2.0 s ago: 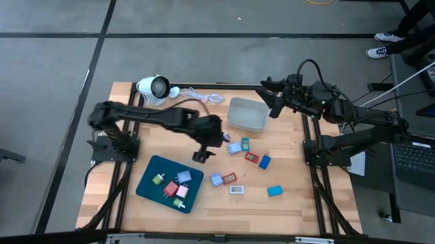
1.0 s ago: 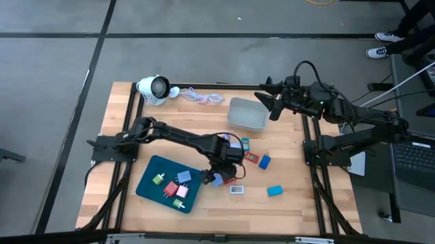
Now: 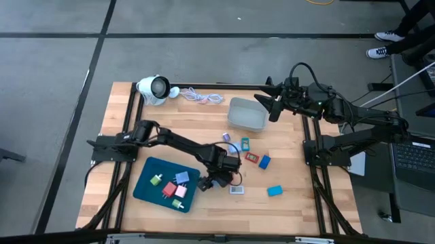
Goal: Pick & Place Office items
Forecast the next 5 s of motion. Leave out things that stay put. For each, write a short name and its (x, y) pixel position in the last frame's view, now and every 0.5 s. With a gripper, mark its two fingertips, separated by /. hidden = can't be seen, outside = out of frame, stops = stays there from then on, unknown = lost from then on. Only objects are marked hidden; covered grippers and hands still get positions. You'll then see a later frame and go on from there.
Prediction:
light blue charger: (216, 181) (217, 180) (216, 159) (200, 150) (181, 162) (174, 171) (166, 176) stops
robot's left gripper: (221, 179)/(211, 187) (219, 178)/(213, 184) (224, 158)/(220, 166) (200, 147)/(198, 156) (180, 158)/(182, 166) (176, 167)/(177, 176) (166, 171)/(167, 180) (174, 166)/(179, 179) (191, 139)/(197, 150) (202, 130)/(207, 142) (216, 125)/(214, 138)
robot's right gripper: (254, 95)/(259, 88) (254, 95)/(259, 88) (255, 94)/(260, 86) (255, 93)/(260, 86) (255, 93)/(260, 85) (255, 93)/(260, 85) (255, 93)/(260, 85) (253, 92)/(257, 84) (232, 120)/(236, 113) (233, 121)/(239, 115) (233, 112)/(239, 108)

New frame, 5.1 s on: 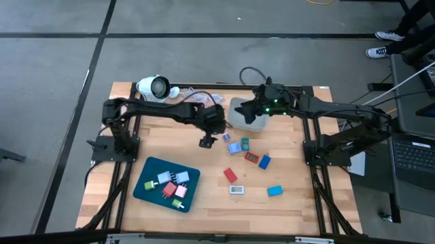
small lavender charger: (226, 137) hidden hidden hidden (219, 130) hidden hidden hidden (156, 197) stops
robot's left gripper: (221, 126)/(218, 139) (230, 135)/(223, 146) (225, 134)/(220, 142) (218, 141)/(217, 145) (212, 132)/(212, 137) (176, 163)/(174, 169) (151, 187)/(151, 192) (151, 182)/(152, 194) (192, 142)/(196, 150) (225, 136)/(227, 146) (238, 140)/(239, 150)
robot's right gripper: (235, 109)/(241, 105) (244, 100)/(249, 97) (244, 100)/(249, 96) (244, 100)/(249, 96) (245, 98)/(250, 94) (245, 96)/(251, 91) (246, 95)/(251, 90) (245, 96)/(251, 91) (245, 95)/(251, 91) (245, 91)/(250, 87) (245, 92)/(250, 87)

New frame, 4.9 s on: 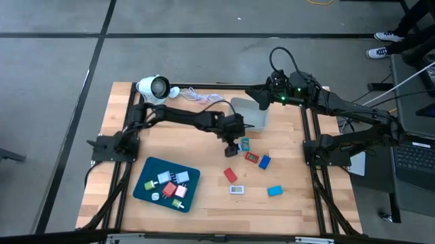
light blue charger: (235, 148) (235, 148) (235, 148) (235, 148) (235, 148) (235, 142) (209, 138) (184, 158) (175, 173) (170, 176) (172, 177)
robot's left gripper: (238, 139)/(240, 149) (235, 139)/(237, 149) (236, 148)/(238, 159) (235, 155)/(237, 164) (234, 159)/(235, 162) (239, 144)/(240, 147) (212, 139)/(212, 143) (185, 156)/(187, 160) (175, 173)/(177, 177) (172, 175)/(177, 180) (179, 162)/(184, 168)
robot's right gripper: (245, 91)/(250, 87) (245, 93)/(250, 88) (246, 90)/(251, 85) (247, 87)/(252, 83) (247, 87)/(252, 83) (247, 87)/(252, 82) (247, 87)/(252, 82) (247, 87)/(252, 82) (245, 95)/(249, 91) (235, 130)/(240, 124) (236, 155)/(243, 148)

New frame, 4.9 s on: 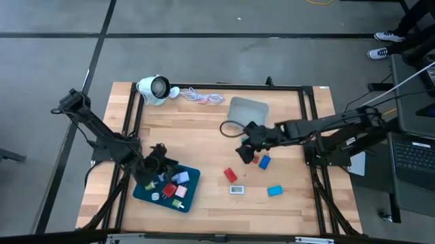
red MP3 player: (251, 157) hidden (251, 157) (251, 158) (250, 159) (246, 159) hidden hidden (245, 121) (245, 121) hidden
robot's right gripper: (236, 152)/(242, 144) (254, 160)/(261, 152) (249, 160)/(255, 152) (247, 161)/(253, 152) (246, 161)/(251, 154) (230, 160)/(234, 157) (215, 123)/(219, 120) (240, 114)/(245, 112) (237, 110)/(248, 105) (225, 130)/(232, 125) (239, 146)/(248, 142)

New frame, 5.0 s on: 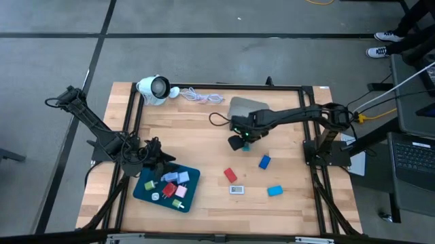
teal MP3 player: (245, 144) (245, 144) (245, 144) (242, 144) (228, 140) (213, 126) hidden hidden (245, 120) stops
robot's right gripper: (239, 146)/(248, 142) (239, 145)/(248, 144) (240, 145)/(250, 144) (241, 147)/(249, 146) (223, 145)/(227, 145) (210, 127)/(214, 127) (227, 110)/(231, 111) (244, 115)/(249, 115) (236, 112)/(246, 112) (219, 133)/(225, 131) (228, 161)/(236, 157)

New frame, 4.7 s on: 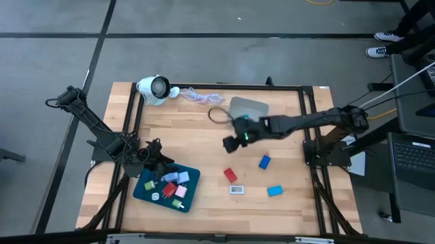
red MP3 player: (230, 176) (230, 176) (230, 176) (231, 176) (232, 174) (232, 173) hidden hidden hidden hidden (235, 112)
robot's right gripper: (223, 147)/(231, 144) (223, 169)/(231, 164) (225, 178)/(233, 171) (226, 178)/(234, 171) (229, 178)/(237, 173) (220, 168)/(225, 165) (202, 134)/(207, 133) (226, 111)/(232, 109) (235, 107)/(240, 106) (231, 111)/(241, 108) (227, 163)/(231, 155)

